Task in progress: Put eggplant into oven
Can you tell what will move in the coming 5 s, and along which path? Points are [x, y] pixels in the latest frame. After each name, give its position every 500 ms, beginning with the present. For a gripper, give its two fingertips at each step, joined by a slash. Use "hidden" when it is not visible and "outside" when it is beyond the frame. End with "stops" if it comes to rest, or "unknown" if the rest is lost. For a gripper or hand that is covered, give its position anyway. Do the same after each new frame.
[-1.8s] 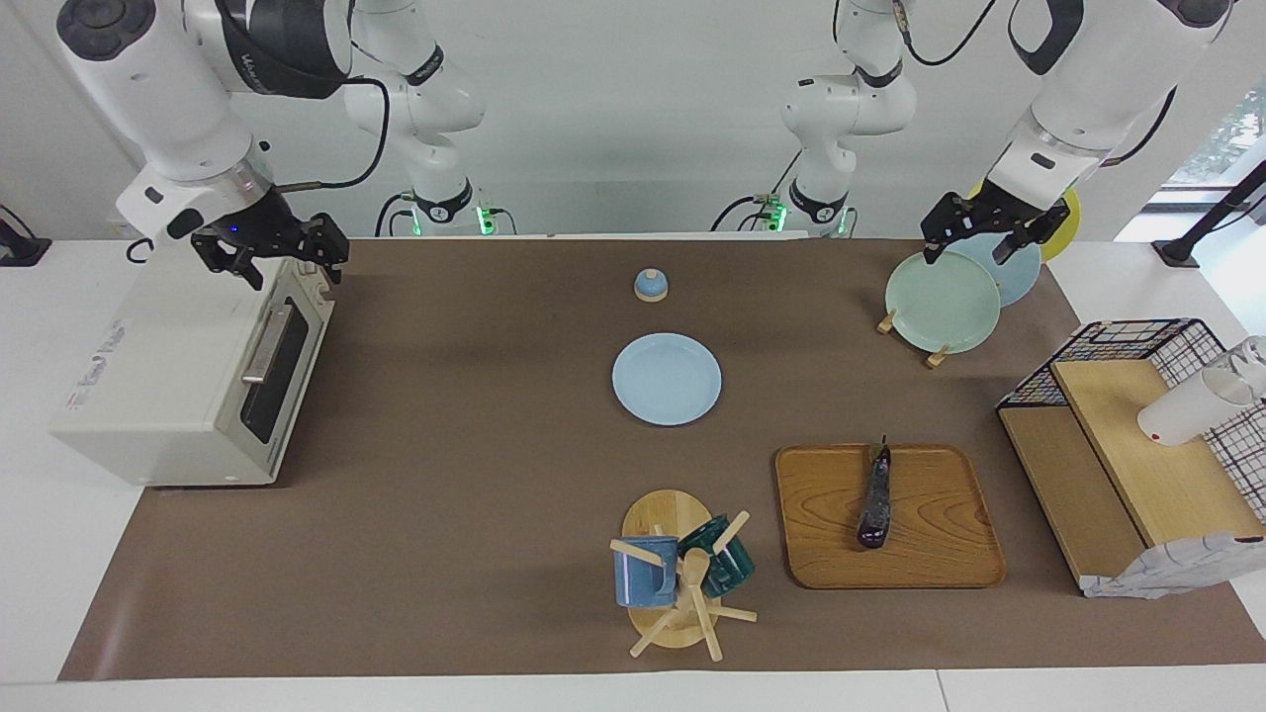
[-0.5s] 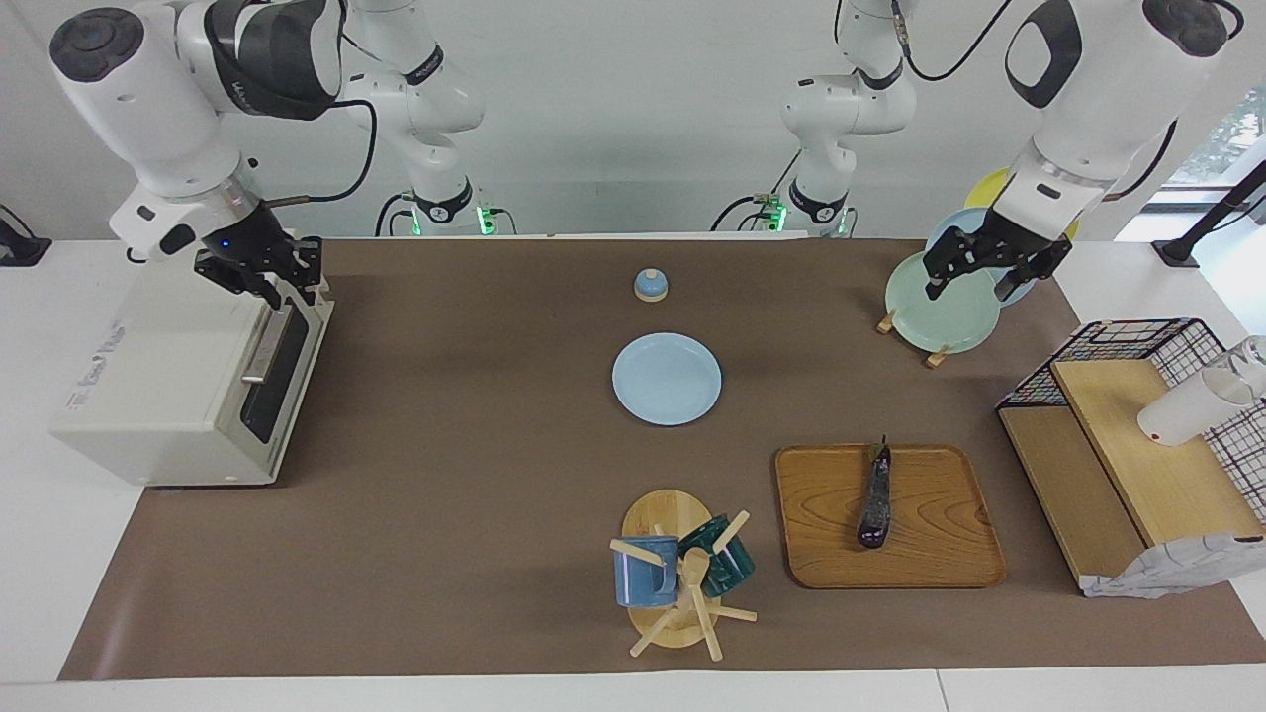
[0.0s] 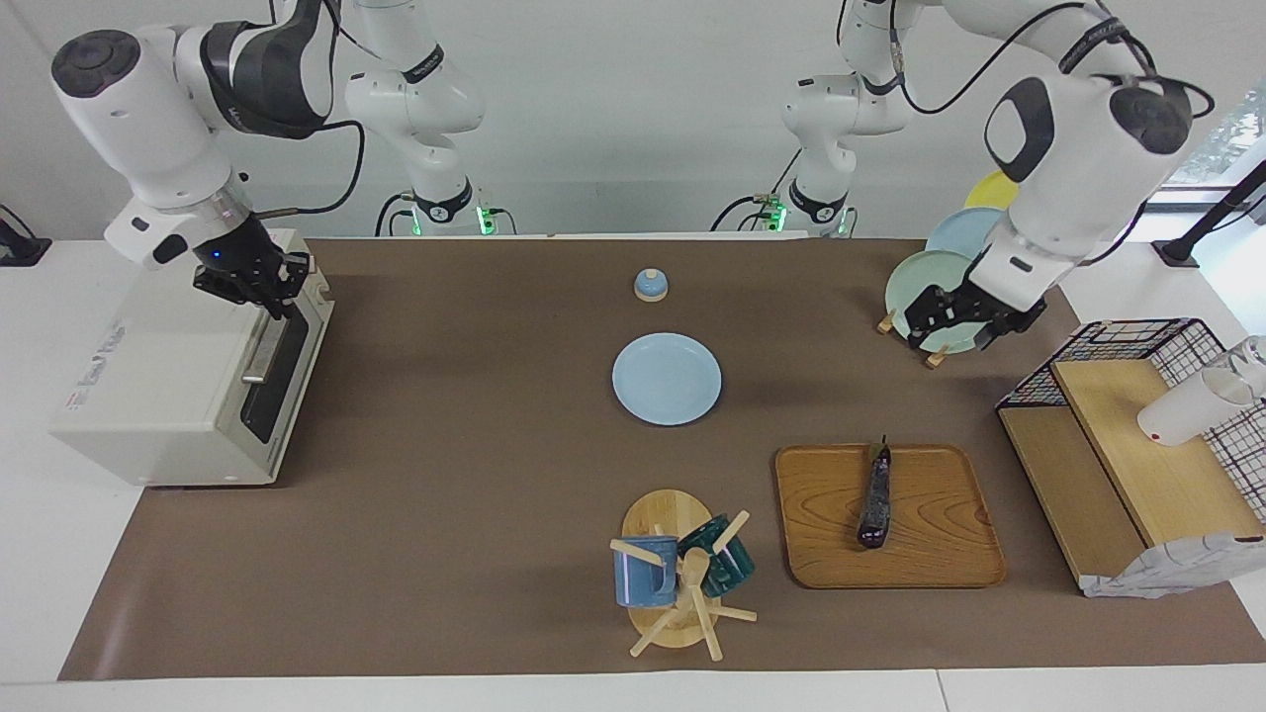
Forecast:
dark purple eggplant: [874, 496] [874, 496] [874, 496] [874, 496] [874, 498] [872, 489] [835, 426] [703, 363] [659, 351] [665, 362] [663, 362]
oven door with glass window: [283, 370] [283, 370] [284, 372] [293, 380] [306, 387] [322, 394] [333, 398] [334, 398] stops
robot's left gripper: [869, 436]/[927, 438] [854, 470]/[911, 478] [855, 477]/[911, 491] [849, 482]/[905, 498] [856, 486]/[897, 498] [869, 493]/[887, 497] [831, 411]/[849, 415] [695, 352]/[712, 355] [651, 346]/[666, 349] [656, 348]/[690, 354] [778, 351]/[834, 362]
robot's right gripper: [288, 331]/[288, 331] [281, 339]/[281, 339] [301, 342]/[301, 342] [335, 352]/[336, 352] [374, 374]/[374, 374] [403, 395]/[403, 395] [407, 398]/[407, 398] [408, 398]/[408, 398] [411, 396]/[411, 396] [421, 394]/[422, 394] [483, 387]/[491, 387]

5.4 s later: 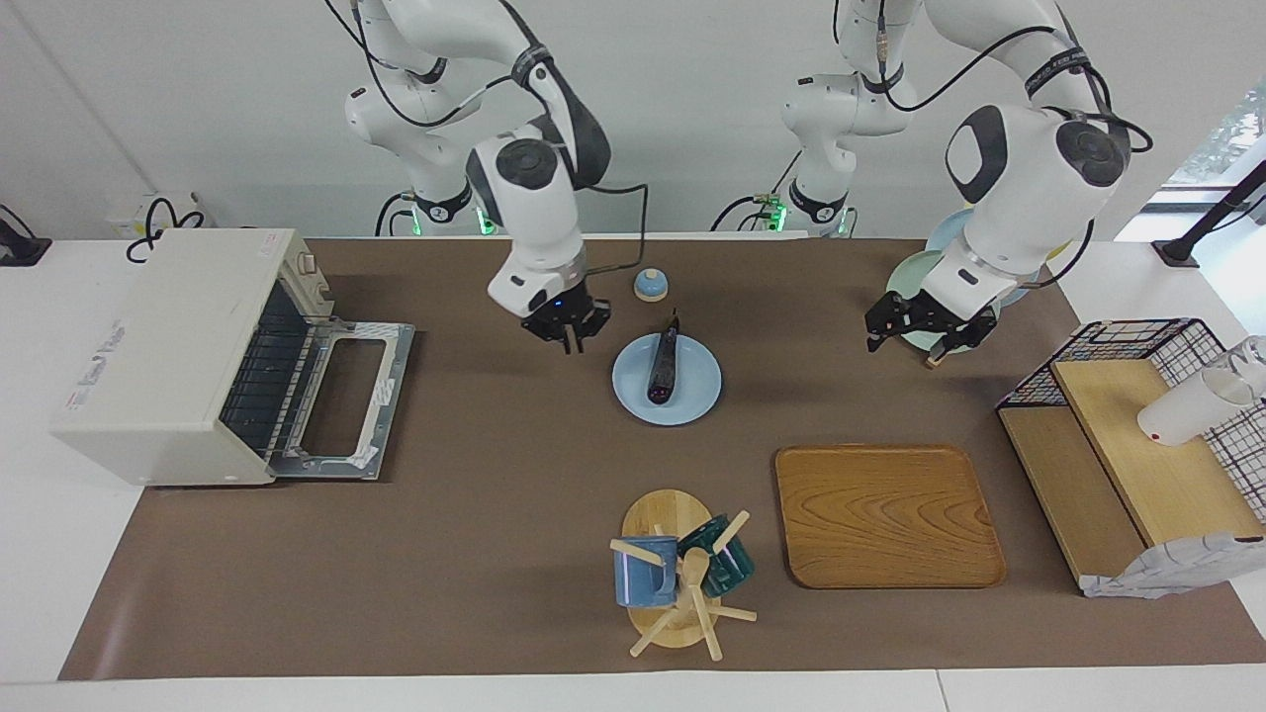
dark purple eggplant: [663, 362] [659, 362] [661, 362] [660, 362] [650, 360] [508, 362] [353, 366] [276, 363] [259, 365] stops
light blue plate: [667, 378] [667, 378] [667, 378] [666, 378] [655, 370] [516, 363] [367, 362] [295, 363] stops
robot's left gripper: [884, 344]/[943, 352] [936, 286]/[1001, 290] [937, 276]/[1004, 278] stops
robot's right gripper: [591, 342]/[602, 341] [721, 347]/[740, 345] [708, 364]/[730, 361] [702, 366]/[722, 363] [694, 360]/[696, 360] [596, 373]/[598, 373] [428, 353]/[430, 353] [347, 348]/[349, 348] [332, 355]/[334, 355] [330, 347]/[352, 344] [411, 377]/[412, 377]

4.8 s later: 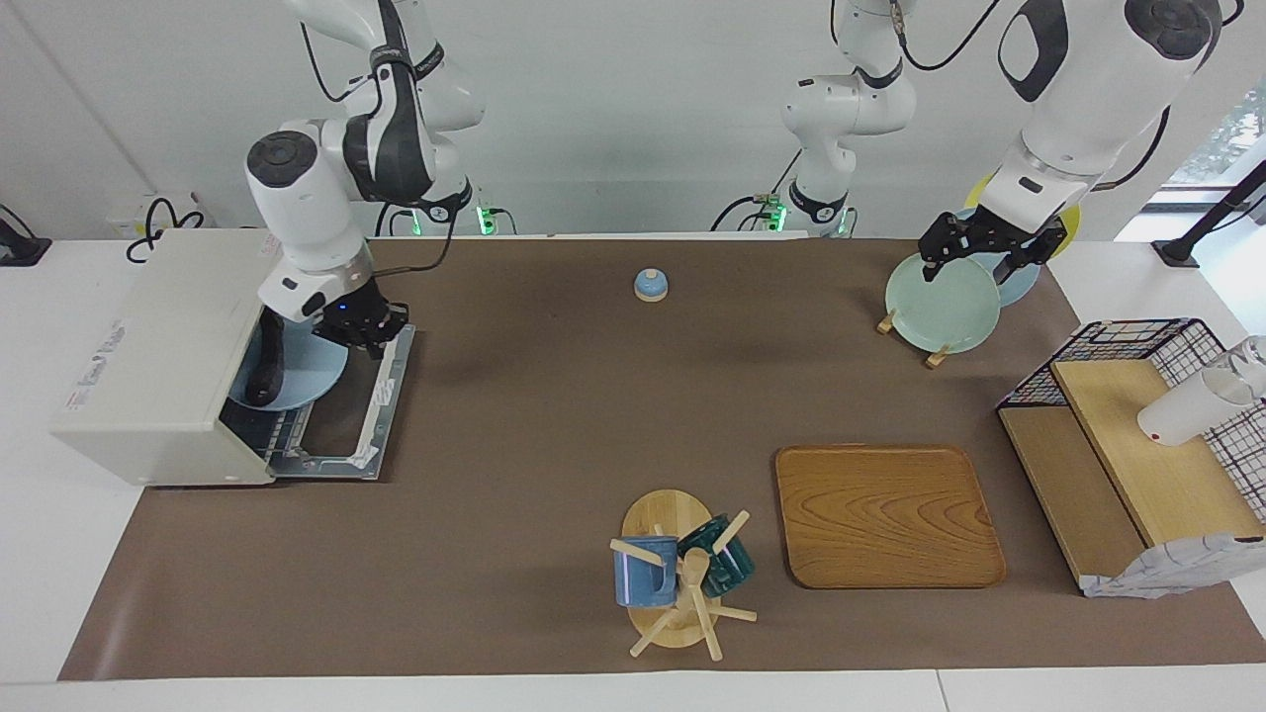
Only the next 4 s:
light blue plate: [289, 362] [287, 362] [286, 362] [280, 360] [263, 358] stops
oven door with glass window: [344, 400] [344, 400] [344, 399] [337, 397] [312, 389] [281, 372] stops
robot's right gripper: [370, 356]/[378, 354] [411, 394]/[412, 394] [408, 398]/[409, 398] [394, 391]/[394, 391] [324, 361]/[324, 360] [283, 327]/[287, 326] [257, 287]/[312, 278] [244, 271]/[317, 264] [257, 270]/[331, 264]

